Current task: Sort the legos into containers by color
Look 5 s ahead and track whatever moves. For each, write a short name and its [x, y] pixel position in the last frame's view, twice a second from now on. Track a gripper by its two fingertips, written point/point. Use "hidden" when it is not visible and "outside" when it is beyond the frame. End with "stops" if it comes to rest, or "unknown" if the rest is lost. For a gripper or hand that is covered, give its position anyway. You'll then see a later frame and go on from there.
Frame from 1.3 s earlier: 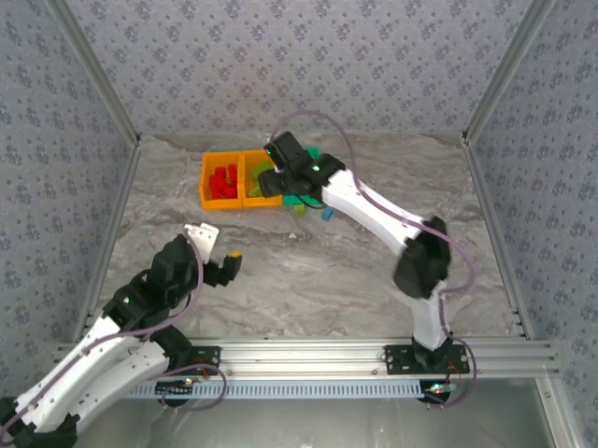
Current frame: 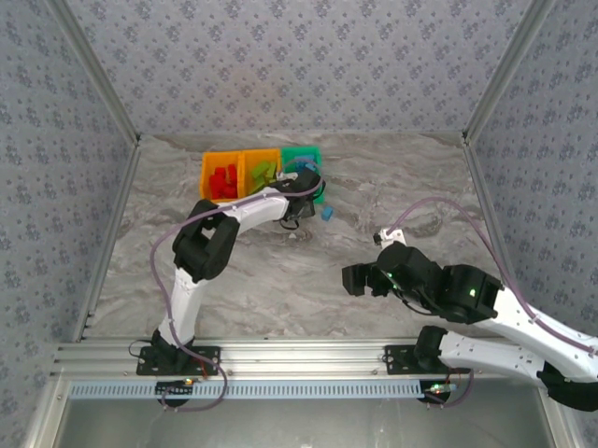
small blue lego brick: [327, 213] [327, 213] [327, 213] [327, 213] [327, 213] [327, 213] hidden hidden hidden [291, 171] [291, 171]
robot's left gripper: [282, 212]/[303, 208] [287, 216]/[296, 215] [252, 161]/[261, 158] [251, 163]/[264, 160] [248, 223]/[268, 227] [232, 265]/[259, 270] [232, 265]/[259, 269] [232, 257]/[260, 261] [249, 239]/[273, 243] [239, 245]/[266, 249] [182, 228]/[219, 228]
robot's right gripper: [347, 271]/[383, 264] [340, 269]/[376, 262] [337, 266]/[372, 260] [346, 264]/[381, 259] [326, 229]/[362, 229] [314, 204]/[338, 207] [321, 212]/[332, 213] [340, 190]/[347, 191] [297, 160]/[304, 160] [286, 158]/[301, 159] [343, 164]/[374, 163]

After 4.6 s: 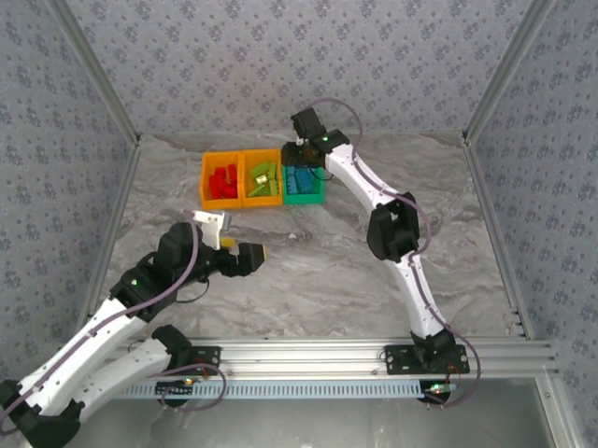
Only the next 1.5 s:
robot's left gripper: [235, 242]/[263, 246] [173, 229]/[210, 227] [162, 226]/[195, 220] [168, 217]/[200, 214]
robot's right gripper: [288, 157]/[303, 158] [362, 174]/[396, 174] [401, 224]/[433, 225] [400, 213]/[432, 216]

